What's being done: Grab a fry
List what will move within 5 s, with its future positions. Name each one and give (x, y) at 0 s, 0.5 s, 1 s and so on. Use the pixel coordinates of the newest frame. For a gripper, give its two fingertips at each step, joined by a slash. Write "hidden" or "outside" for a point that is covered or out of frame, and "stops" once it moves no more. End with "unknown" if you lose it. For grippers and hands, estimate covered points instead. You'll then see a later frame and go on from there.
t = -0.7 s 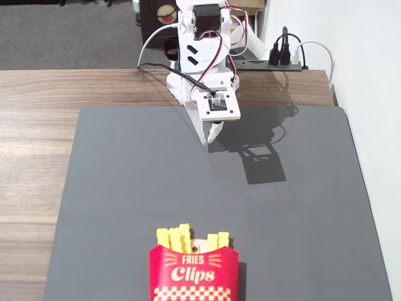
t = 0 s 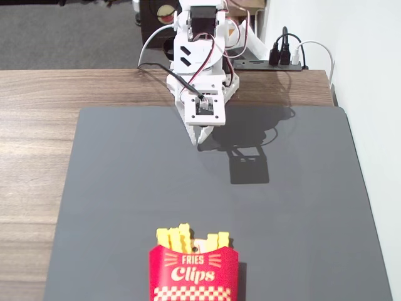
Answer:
yellow toy fry: (177, 262) (177, 262) (177, 262) (177, 262) (177, 262) hidden hidden hidden (187, 237) (196, 206) (198, 149)
gripper: (196, 143)/(196, 143) (189, 133)/(189, 133) (167, 145)/(186, 147) (170, 183)/(204, 186) (173, 223)/(207, 225) (172, 242)/(206, 244) (172, 243)/(182, 244) (174, 241)/(179, 242) (180, 222)/(185, 223) (192, 177)/(198, 177) (195, 122)/(200, 123)

